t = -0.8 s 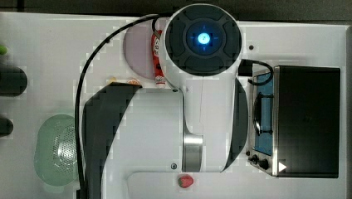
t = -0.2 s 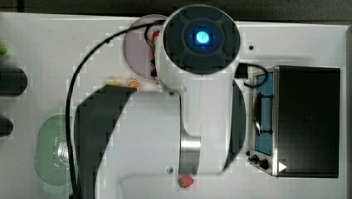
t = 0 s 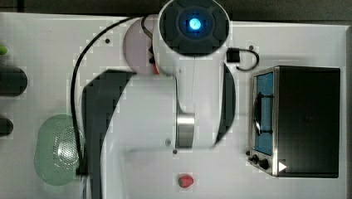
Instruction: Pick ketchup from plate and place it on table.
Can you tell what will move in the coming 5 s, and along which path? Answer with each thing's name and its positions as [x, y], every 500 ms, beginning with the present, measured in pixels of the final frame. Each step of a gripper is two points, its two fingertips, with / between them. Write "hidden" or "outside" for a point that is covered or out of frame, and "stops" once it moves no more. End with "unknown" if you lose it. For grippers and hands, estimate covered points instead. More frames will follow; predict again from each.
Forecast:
red ketchup bottle: [159, 58] [159, 58] [159, 58] [159, 58] [159, 58] [159, 58] [159, 58] [162, 55] hidden [186, 113] hidden
gripper: [190, 86]/[163, 62] [184, 79]/[159, 64] [187, 67]/[163, 59] [178, 56]/[154, 52] [168, 56]/[146, 54] [167, 53]/[149, 52] [166, 52]/[150, 51] [171, 56]/[154, 54] [180, 37]/[161, 32] [203, 78]/[183, 71] [198, 112]/[181, 107]

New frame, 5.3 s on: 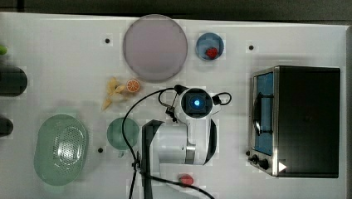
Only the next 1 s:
gripper: [194, 121]/[178, 115] [197, 122]/[175, 114] [203, 114]/[179, 100]

